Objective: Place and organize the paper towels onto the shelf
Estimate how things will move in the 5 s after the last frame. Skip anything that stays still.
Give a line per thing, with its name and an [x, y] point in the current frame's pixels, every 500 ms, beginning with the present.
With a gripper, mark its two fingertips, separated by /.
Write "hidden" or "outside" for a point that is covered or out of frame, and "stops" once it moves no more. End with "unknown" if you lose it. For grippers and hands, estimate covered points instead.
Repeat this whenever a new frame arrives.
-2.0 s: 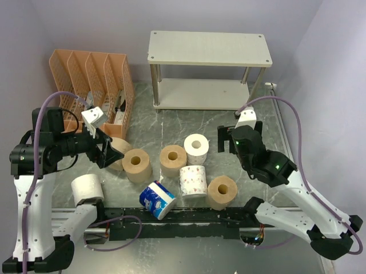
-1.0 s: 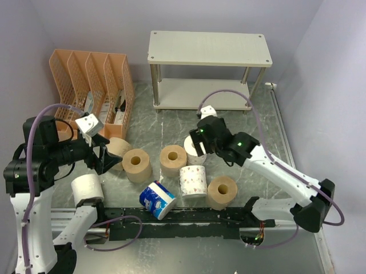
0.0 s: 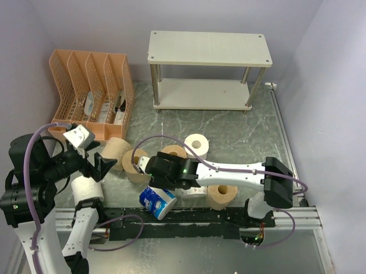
brown paper roll: [173, 160] [172, 160] [173, 161] [173, 160] [178, 137] [200, 109] [217, 93] [229, 90] [235, 88] [240, 88] [240, 88]
robot's right gripper: [168, 179]/[173, 161] [168, 167]/[168, 164] [169, 166]/[170, 165] [169, 165]/[170, 164] [172, 153]/[172, 152] [193, 112]/[193, 111] [211, 96]/[211, 95] [224, 93]/[225, 92] [230, 88]/[230, 88] [234, 87]/[235, 87] [233, 84]/[240, 80]

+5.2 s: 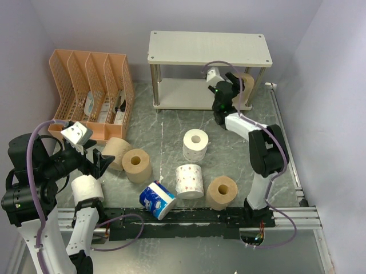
white patterned paper roll: [195, 145] [195, 145] [195, 145] [195, 145] [195, 145] [195, 145] [195, 141] [198, 114] [217, 69] [253, 48] [259, 47]
robot's right gripper: [229, 86]/[241, 79] [182, 130]/[200, 115] [181, 157]/[196, 139] [186, 158]/[197, 142] [185, 152]/[193, 141] [188, 149]/[193, 142] [190, 146]/[191, 144] [190, 124]/[192, 121] [211, 69]/[214, 66] [241, 49]/[246, 47] [246, 48]/[250, 46]

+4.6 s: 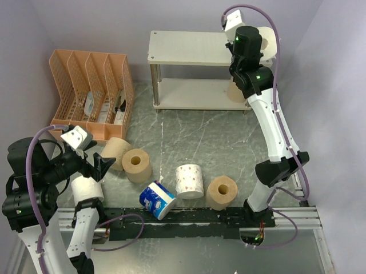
robot's left gripper: [97, 142]/[115, 158] [97, 142]/[115, 158] [97, 142]/[115, 157] [97, 142]/[115, 157] [96, 139]/[114, 153] [94, 137]/[113, 149] [93, 139]/[112, 152] [92, 139]/[112, 152] [91, 142]/[112, 155] stops
robot's right gripper: [249, 48]/[254, 45] [246, 48]/[250, 46] [246, 41]/[251, 39] [249, 33]/[253, 31] [249, 25]/[255, 24] [225, 28]/[248, 20] [185, 45]/[210, 31] [168, 163]/[179, 141] [182, 194]/[187, 173] [184, 192]/[187, 175] [189, 192]/[191, 176]

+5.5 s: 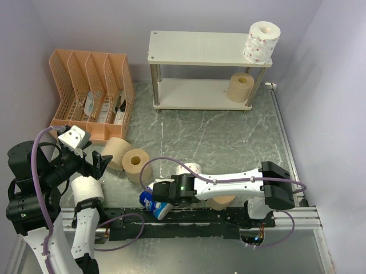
white patterned paper roll: [189, 180] [189, 177] [174, 147] [168, 150] [168, 170] [185, 189] [189, 189] [191, 189] [191, 190] [191, 176] [191, 127]
blue wrapped paper roll: [157, 200] [157, 200] [157, 200] [157, 200] [157, 200] [152, 207] [154, 205] stops
robot's right gripper: [194, 190]/[195, 180] [198, 184]/[198, 183] [182, 160]/[183, 159] [177, 110]/[179, 109] [174, 85]/[199, 84] [172, 140]/[194, 129] [186, 170]/[199, 151] [178, 183]/[186, 166] [179, 181]/[183, 174] [178, 172]/[179, 171] [189, 111]/[190, 110]

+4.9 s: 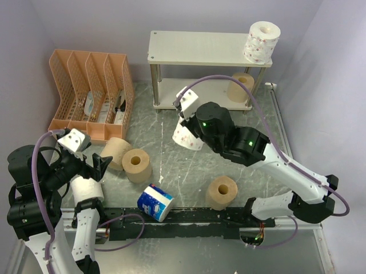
white patterned paper roll: [190, 131] [201, 90] [215, 54] [226, 41] [234, 36] stops
robot's left gripper: [91, 143]/[112, 156] [91, 143]/[112, 156] [86, 144]/[109, 155] [84, 144]/[108, 155] [83, 142]/[107, 153] [83, 141]/[106, 151] [83, 137]/[105, 146] [81, 135]/[102, 140] stops
robot's right gripper: [189, 115]/[190, 114] [193, 81]/[194, 80] [202, 48]/[203, 47] [214, 29]/[215, 28] [228, 25]/[229, 25] [206, 31]/[227, 20] [164, 109]/[184, 89] [152, 158]/[164, 144] [143, 162]/[154, 151] [139, 161]/[148, 152] [139, 159]/[145, 153]

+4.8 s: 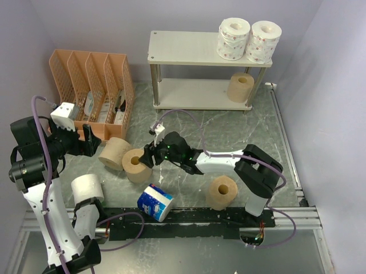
brown paper roll: [137, 166] [137, 166] [142, 164] [160, 153] [183, 131] [206, 111] [213, 92] [212, 88] stops
robot's right gripper: [139, 159]/[146, 152] [138, 157]/[142, 154] [145, 157]/[146, 156] [169, 142]/[170, 142] [190, 123]/[191, 123] [216, 110]/[217, 110] [228, 84]/[228, 85] [223, 85]/[223, 86] [222, 77]/[234, 90] [161, 136]/[171, 129] [128, 144]/[133, 133]

